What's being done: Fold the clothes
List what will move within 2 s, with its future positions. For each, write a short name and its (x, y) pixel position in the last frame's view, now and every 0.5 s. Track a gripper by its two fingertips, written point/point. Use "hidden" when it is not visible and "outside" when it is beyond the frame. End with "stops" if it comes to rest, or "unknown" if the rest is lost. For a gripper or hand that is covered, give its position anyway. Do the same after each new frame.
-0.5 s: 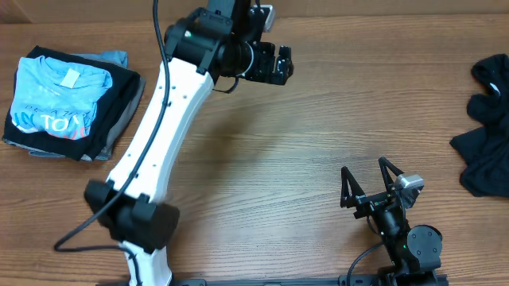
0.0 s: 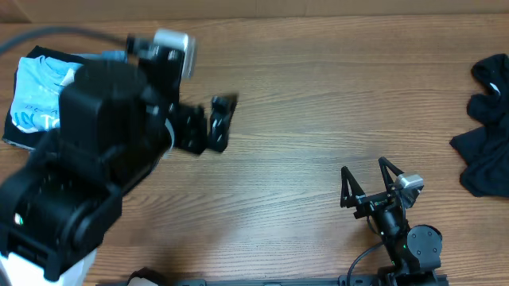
robot's left gripper: (174, 84)/(230, 96) (131, 152)/(179, 150) (128, 174)/(169, 166) (132, 171)/(174, 168) (133, 171)/(175, 168)

